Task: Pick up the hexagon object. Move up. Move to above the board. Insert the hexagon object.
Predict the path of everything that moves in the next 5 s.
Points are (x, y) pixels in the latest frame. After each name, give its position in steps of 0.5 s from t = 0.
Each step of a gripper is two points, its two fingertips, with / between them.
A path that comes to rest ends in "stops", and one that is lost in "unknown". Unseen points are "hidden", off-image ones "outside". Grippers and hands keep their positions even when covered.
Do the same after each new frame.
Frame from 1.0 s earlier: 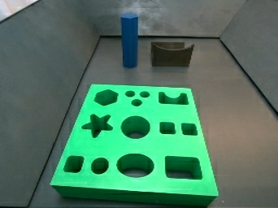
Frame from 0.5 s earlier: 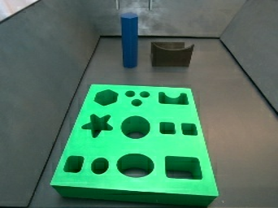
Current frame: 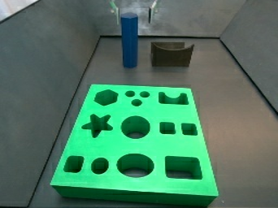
blue hexagonal prism: (130, 40) (134, 40) (135, 40) (135, 33) (137, 18) (140, 7) (141, 2) (128, 4) (126, 8) (116, 22) (106, 36)
gripper: (149, 25)/(121, 26) (142, 31)/(130, 32) (141, 32)/(129, 32) (143, 24)/(131, 24) (145, 3)/(131, 4) outside outside outside outside outside (117, 20)/(94, 17)

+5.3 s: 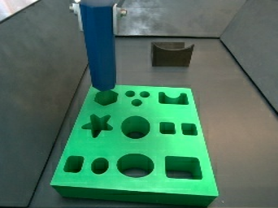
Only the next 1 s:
blue hexagonal prism: (100, 44) (101, 57) (105, 68)
gripper: (114, 32)/(92, 31) (114, 47)/(93, 45) (116, 54)/(95, 52)

